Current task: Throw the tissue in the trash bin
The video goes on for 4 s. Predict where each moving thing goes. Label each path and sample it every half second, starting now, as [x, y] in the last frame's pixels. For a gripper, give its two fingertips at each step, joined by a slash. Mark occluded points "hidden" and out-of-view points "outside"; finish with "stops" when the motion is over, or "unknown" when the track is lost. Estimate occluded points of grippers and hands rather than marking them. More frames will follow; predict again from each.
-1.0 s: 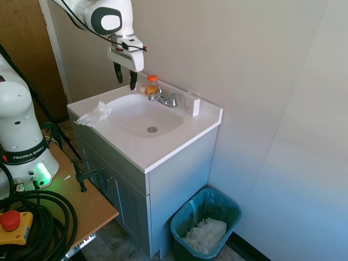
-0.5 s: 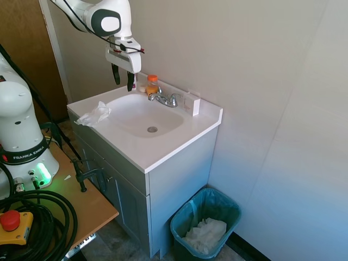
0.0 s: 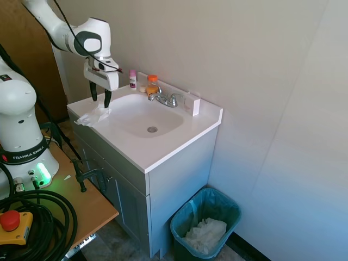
crumpled white tissue: [95, 115] [94, 116] [93, 118] [94, 118] [97, 116] [111, 97] [169, 95] [205, 134] [210, 154]
robot gripper with black fingers: [95, 101]/[106, 108] [96, 107]/[106, 114] [97, 110]/[105, 118] [99, 112]/[104, 118] [104, 112]/[106, 115] [116, 95]/[118, 97] [176, 90]/[177, 92] [214, 129]/[215, 131] [219, 150]/[220, 152]

